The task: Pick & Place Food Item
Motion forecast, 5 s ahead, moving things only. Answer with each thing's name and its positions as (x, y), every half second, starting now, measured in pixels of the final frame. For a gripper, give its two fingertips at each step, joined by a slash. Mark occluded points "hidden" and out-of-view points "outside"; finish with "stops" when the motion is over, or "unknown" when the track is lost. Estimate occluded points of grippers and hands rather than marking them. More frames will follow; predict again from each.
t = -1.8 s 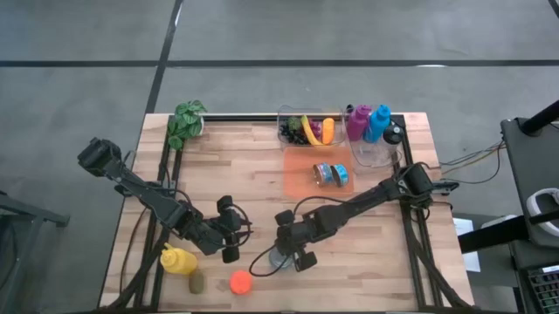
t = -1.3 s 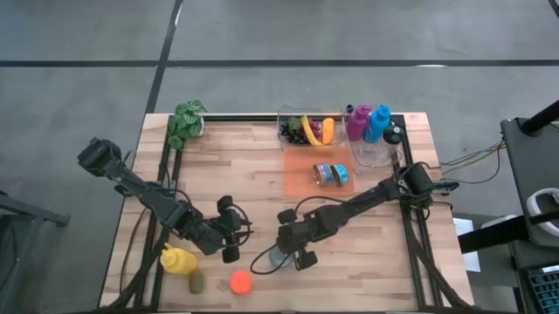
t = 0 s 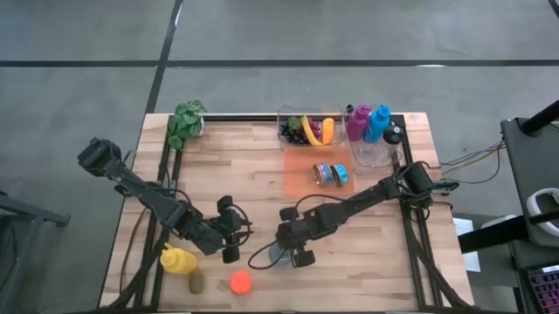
blue-labelled tuna can: (279, 253) (280, 249) (286, 243) (287, 240) stops
robot's right gripper: (285, 242)/(285, 242) (285, 239)/(285, 239) (288, 235)/(288, 235) (290, 234)/(290, 234) (299, 221)/(299, 221) (303, 220)/(303, 220) (305, 226)/(305, 226) (302, 222)/(302, 221) (296, 224)/(300, 219) (297, 220)/(303, 212) (298, 222)/(308, 209)

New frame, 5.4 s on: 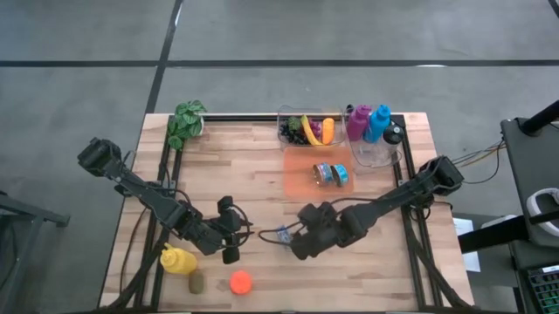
blue-labelled tuna can: (285, 237) (285, 237) (285, 237) (285, 237) (285, 237) (286, 237) (286, 237) (286, 236) (286, 233) (286, 225) (286, 216)
robot's right gripper: (294, 234)/(306, 220) (281, 239)/(293, 225) (280, 239)/(291, 226) (278, 241)/(289, 227) (278, 241)/(290, 228) (277, 239)/(289, 226) (280, 239)/(291, 226) (282, 237)/(289, 228) (283, 236)/(288, 229) (283, 232)/(287, 226) (282, 222)/(287, 217)

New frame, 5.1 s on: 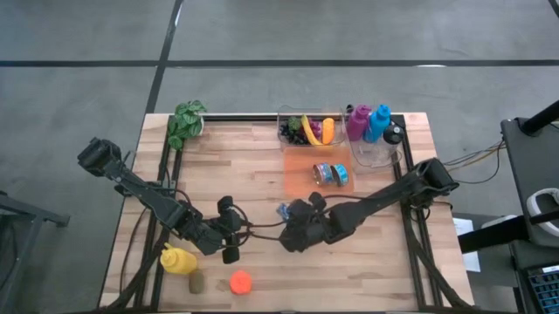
robot's right gripper: (284, 219)/(288, 213) (294, 185)/(301, 180) (300, 167)/(306, 164) (299, 172)/(305, 169) (299, 173)/(306, 171) (299, 173)/(305, 170) (297, 173)/(306, 170) (297, 174)/(307, 169) (296, 174)/(309, 168) (288, 170)/(302, 161) (282, 182)/(295, 170)

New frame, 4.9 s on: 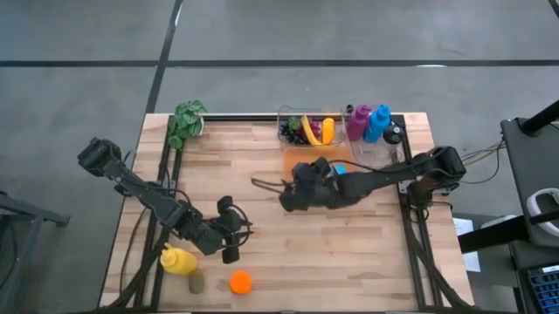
round orange can: (240, 282) (240, 282) (240, 282) (241, 281) (241, 281) (239, 256) (236, 232) (234, 208) (231, 208) stops
robot's left gripper: (253, 224)/(254, 232) (253, 225)/(254, 232) (254, 251)/(251, 258) (242, 292)/(236, 298) (244, 285)/(239, 291) (252, 265)/(248, 272) (254, 231)/(252, 238) (255, 213)/(253, 220) (247, 206)/(246, 213) (232, 202)/(233, 209) (228, 201)/(230, 208)
robot's right gripper: (283, 178)/(296, 167) (283, 202)/(293, 187) (285, 214)/(294, 199) (286, 214)/(295, 200) (286, 214)/(294, 200) (286, 214)/(294, 200) (286, 214)/(294, 200) (286, 214)/(294, 200) (286, 214)/(294, 200) (288, 209)/(292, 203) (290, 205)/(291, 203)

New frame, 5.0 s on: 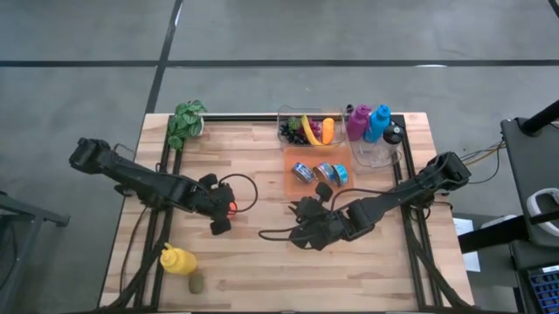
round orange can: (227, 207) (227, 206) (227, 206) (226, 207) (227, 207) (228, 208) (229, 210) (232, 209) (238, 209) (247, 209) (254, 209)
robot's left gripper: (228, 201)/(230, 208) (228, 201)/(230, 207) (229, 196)/(231, 202) (221, 196)/(225, 206) (222, 196)/(230, 215) (222, 199)/(230, 218) (224, 200)/(232, 217) (227, 202)/(233, 215) (236, 203)/(241, 216) (246, 202)/(250, 215) (253, 202)/(257, 215)

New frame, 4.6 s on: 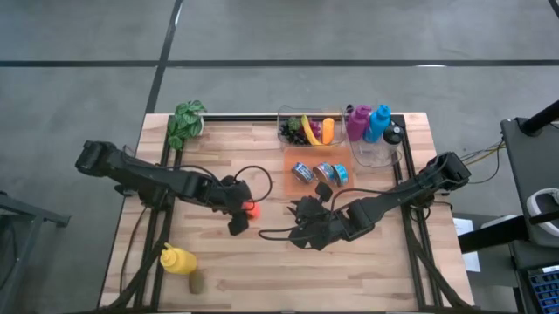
round orange can: (249, 209) (255, 208) (256, 208) (256, 208) (256, 208) (256, 208) (256, 209) (259, 208) (265, 206) (269, 202) (274, 196)
robot's left gripper: (248, 202)/(251, 215) (254, 202)/(258, 215) (254, 202)/(258, 216) (254, 202)/(258, 216) (254, 203)/(258, 216) (254, 203)/(258, 216) (254, 203)/(258, 216) (255, 203)/(259, 216) (259, 201)/(265, 212) (268, 197)/(273, 209) (272, 190)/(276, 202)
robot's right gripper: (289, 207)/(291, 202) (289, 205)/(291, 202) (290, 205)/(293, 199) (290, 206)/(295, 195) (289, 209)/(295, 194) (288, 211)/(296, 192) stops

